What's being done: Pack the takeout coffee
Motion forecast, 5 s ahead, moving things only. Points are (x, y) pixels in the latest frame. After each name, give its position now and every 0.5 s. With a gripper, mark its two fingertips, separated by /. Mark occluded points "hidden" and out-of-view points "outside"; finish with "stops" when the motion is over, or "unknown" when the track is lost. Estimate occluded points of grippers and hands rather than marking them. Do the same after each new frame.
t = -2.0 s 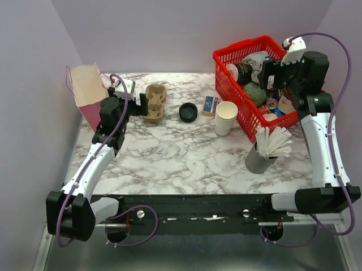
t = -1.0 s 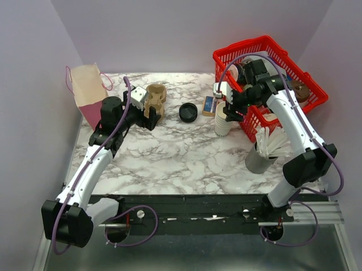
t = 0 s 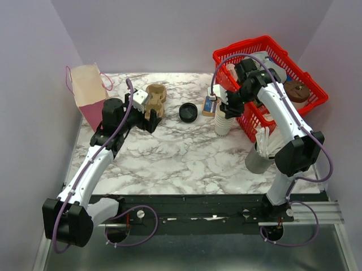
stack of white paper cups: (225, 120) (225, 120) (225, 120) (225, 123) (226, 124) (223, 115) (223, 111) (222, 113) (226, 117) (225, 120) (221, 123)
white paper cup: (226, 115) (226, 115) (226, 115) (226, 113) (228, 112) (226, 108) (226, 106) (226, 107) (228, 110) (228, 111) (222, 119)
white paper cup: (225, 116) (225, 116) (225, 116) (226, 116) (228, 115) (225, 110) (225, 107) (225, 108) (227, 112) (227, 113) (222, 120)
robot's left gripper: (146, 107)/(161, 118) (146, 109)/(161, 120) (146, 110)/(161, 121) (146, 111)/(162, 121) (154, 110)/(168, 118) (183, 97)/(195, 101) (202, 94)/(212, 95) (208, 96)/(218, 96) (211, 99)/(222, 99) (210, 100)/(221, 101) (206, 89)/(215, 91)
robot's right gripper: (226, 118)/(226, 112) (226, 117)/(226, 112) (227, 116)/(226, 115) (228, 115)/(228, 115) (229, 111)/(229, 111) (227, 105)/(227, 105) (227, 101)/(227, 101) (226, 101)/(226, 101) (226, 101)/(226, 101) (227, 98)/(227, 98) (228, 85)/(228, 85)

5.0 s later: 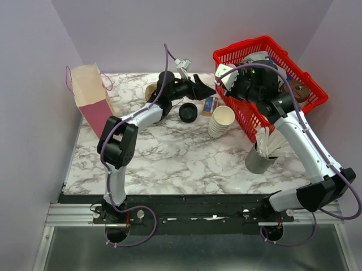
stack of white paper cups: (221, 123) (218, 123) (215, 124) (213, 123) (214, 122) (214, 124) (214, 125) (208, 123) (194, 115) (191, 119) (193, 120)
white paper cup: (222, 119) (221, 118) (220, 118) (220, 117) (221, 116) (222, 118) (222, 119) (218, 117) (205, 109) (202, 113) (203, 113)
white paper cup: (222, 120) (220, 120) (219, 120) (218, 119) (220, 117) (220, 119) (220, 120) (216, 119) (202, 111) (199, 115) (201, 114)
robot's left gripper: (206, 89)/(215, 91) (201, 85)/(210, 87) (183, 82)/(192, 83) (190, 102)/(201, 106) (204, 113)/(216, 122) (205, 117)/(216, 126) (207, 121)/(216, 128) (201, 122)/(209, 127) (185, 116)/(191, 126) stops
robot's right gripper: (228, 85)/(228, 85) (219, 112)/(221, 101) (216, 118)/(218, 107) (217, 102)/(222, 93) (229, 86)/(241, 75) (234, 81)/(248, 70) (234, 82)/(248, 70) (229, 89)/(241, 77) (216, 103)/(223, 93) (212, 112)/(216, 104) (209, 113)/(210, 108)

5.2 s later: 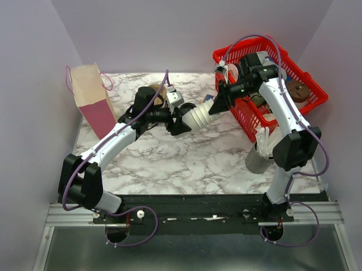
stack of white paper cups: (193, 120) (196, 118) (192, 122) (187, 128) stops
white paper cup: (204, 112) (209, 108) (211, 112) (214, 117) (223, 118) (227, 131) stops
white paper cup: (202, 114) (206, 111) (209, 114) (213, 119) (222, 119) (227, 132) stops
robot's left gripper: (186, 117)/(191, 128) (185, 113)/(192, 127) (183, 114)/(191, 128) (170, 122)/(179, 135) (166, 125)/(176, 137) (166, 125)/(176, 137) (165, 125)/(175, 137) (157, 126)/(169, 135) (161, 131)/(172, 136) (165, 131)/(175, 134) (169, 132)/(177, 134)
robot's right gripper: (209, 112)/(210, 111) (213, 112)/(213, 111) (219, 108)/(219, 108) (218, 119)/(218, 119) (224, 122)/(224, 122) (227, 133)/(227, 133) (219, 122)/(223, 113) (199, 126)/(205, 120) (198, 125)/(206, 119) (195, 127)/(204, 122) (192, 126)/(196, 124)

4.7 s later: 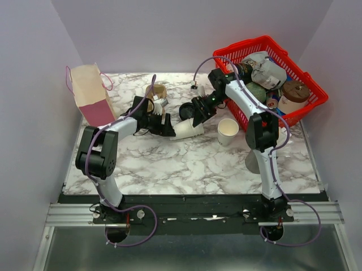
stack of white paper cups: (187, 129) (188, 125) (189, 122) (207, 116) (218, 108) (220, 106) stops
robot's left gripper: (166, 132)/(176, 134) (170, 132)/(178, 134) (173, 133)/(181, 135) (173, 125)/(182, 129) (174, 119)/(182, 123) (174, 118)/(182, 123) (175, 110)/(183, 114) (173, 112)/(182, 116) (173, 113)/(182, 117) (176, 117)/(185, 121) (193, 119)/(202, 124)
robot's right gripper: (193, 126)/(200, 124) (191, 126)/(194, 125) (193, 125)/(194, 124) (208, 118)/(209, 117) (220, 114)/(222, 110) (221, 105)/(226, 96) (228, 139)/(230, 131) (226, 140)/(227, 133) (226, 137)/(227, 134) (229, 132)/(229, 132) (229, 126)/(229, 126)

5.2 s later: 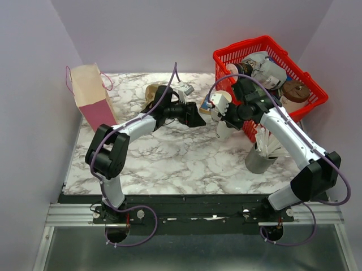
white paper cup: (226, 128) (224, 128) (226, 127) (236, 134) (236, 128) (234, 123) (215, 125) (187, 143) (183, 147) (185, 149) (187, 150)
white paper cup: (225, 129) (223, 129) (225, 128) (236, 135) (235, 136) (236, 137) (236, 137) hidden (236, 137) stops
robot's left gripper: (197, 118)/(206, 123) (209, 122)/(217, 124) (214, 119)/(221, 121) (217, 122)/(225, 124) (215, 122)/(224, 124) (209, 111)/(216, 113) (174, 91)/(185, 94) (152, 97)/(166, 100) (148, 101)/(162, 105) (150, 104)/(164, 107) (163, 85)/(173, 91)
robot's right gripper: (228, 125)/(228, 125) (226, 127)/(226, 127) (227, 126)/(227, 126) (229, 124)/(229, 124) (230, 119)/(230, 119) (234, 118)/(234, 118) (212, 123)/(212, 123) (189, 145)/(189, 145) (187, 151)/(187, 151) (192, 158)/(189, 149) (205, 124)/(207, 109)

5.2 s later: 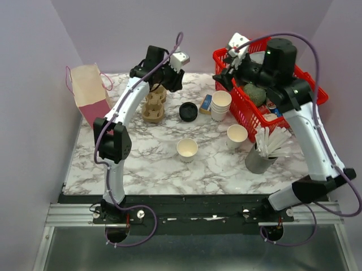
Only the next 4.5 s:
robot's left gripper: (176, 83)/(181, 88) (187, 97)/(192, 103) (191, 104)/(198, 108) (192, 109)/(198, 113) (194, 111)/(198, 113) (195, 111)/(198, 113) (195, 112)/(197, 113) (196, 113)/(196, 113) (195, 113)/(195, 113) (193, 103)/(193, 103)
robot's right gripper: (212, 77)/(222, 61) (239, 86)/(254, 76) (245, 86)/(261, 79) (246, 88)/(262, 81) (247, 88)/(263, 81) (247, 88)/(263, 81) (247, 88)/(263, 82) (246, 89)/(261, 82) (244, 89)/(259, 82) (243, 88)/(258, 82)

